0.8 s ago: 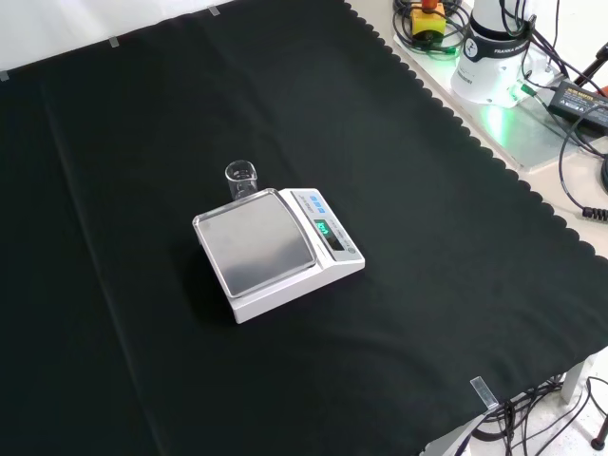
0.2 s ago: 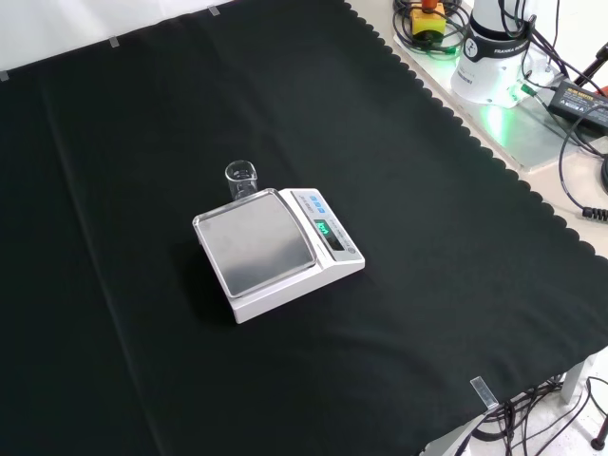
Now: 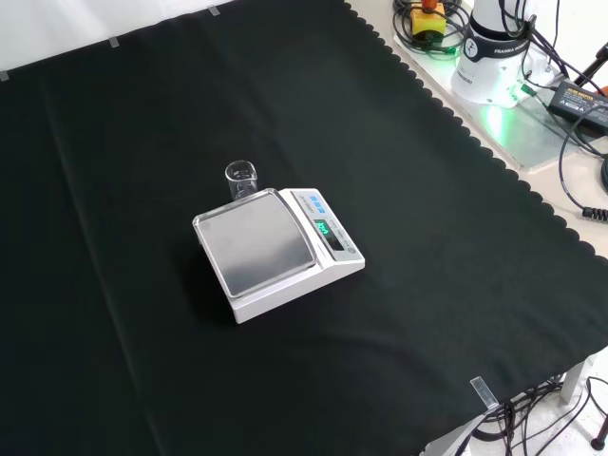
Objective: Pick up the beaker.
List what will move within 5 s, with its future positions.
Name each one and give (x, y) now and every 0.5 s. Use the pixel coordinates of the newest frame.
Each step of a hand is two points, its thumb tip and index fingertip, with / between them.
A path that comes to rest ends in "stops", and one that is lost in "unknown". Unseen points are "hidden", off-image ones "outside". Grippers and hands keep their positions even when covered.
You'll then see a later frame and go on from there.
five-fingered robot hand: outside outside outside outside (261, 62)/(178, 50) (258, 101)/(177, 95) (258, 135)/(179, 135) (265, 150)/(189, 153) (270, 163)/(196, 168) (273, 174)/(203, 181) (277, 182)/(215, 187)

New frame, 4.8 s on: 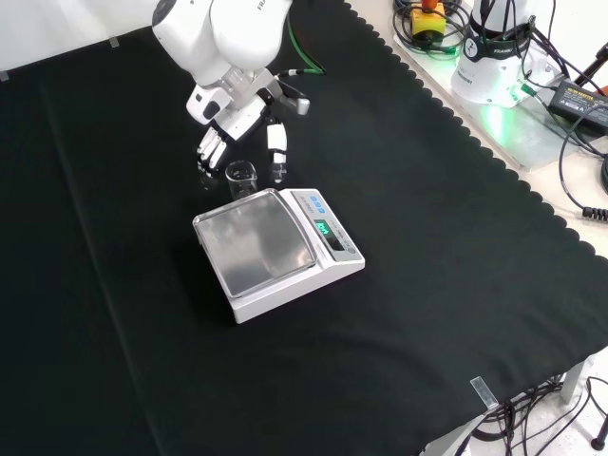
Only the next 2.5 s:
clear glass beaker: (242, 184) (246, 183) (250, 181) (251, 177) (248, 163) (238, 139)
five-fingered robot hand: (278, 181)/(210, 188) (274, 183)/(222, 186) (271, 184)/(231, 184) (273, 182)/(233, 179) (270, 165)/(228, 164) (262, 141)/(219, 141)

